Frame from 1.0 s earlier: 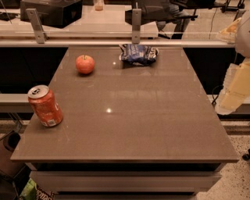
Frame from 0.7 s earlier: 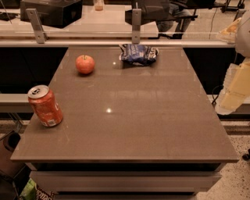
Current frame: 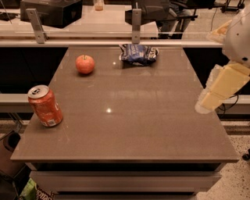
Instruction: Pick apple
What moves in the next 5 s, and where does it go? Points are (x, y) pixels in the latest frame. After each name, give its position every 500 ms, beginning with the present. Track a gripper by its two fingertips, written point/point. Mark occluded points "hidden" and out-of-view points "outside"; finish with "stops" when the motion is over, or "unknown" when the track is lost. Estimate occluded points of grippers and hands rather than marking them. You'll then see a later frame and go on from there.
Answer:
robot gripper: (201, 110)/(208, 36) (169, 108)/(187, 41) (141, 101)/(165, 46) (133, 92)/(156, 45) (130, 90)/(153, 44) (117, 86)/(139, 45) (103, 85)/(123, 48) (91, 83)/(111, 50) (80, 80)/(100, 50) (74, 76)/(93, 50) (69, 76)/(87, 50)

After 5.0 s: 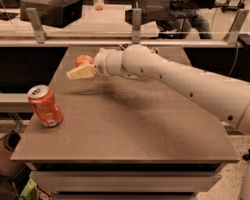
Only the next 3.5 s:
red apple: (85, 64) (85, 64) (85, 64) (84, 64) (84, 64) (85, 62) (85, 59) (86, 58)
robot gripper: (69, 76)/(87, 50) (71, 75)/(87, 52) (73, 73)/(86, 54) (74, 71)/(84, 56) (76, 69)/(83, 59) (76, 67)/(84, 56) (77, 64)/(84, 54) (77, 62)/(85, 52)

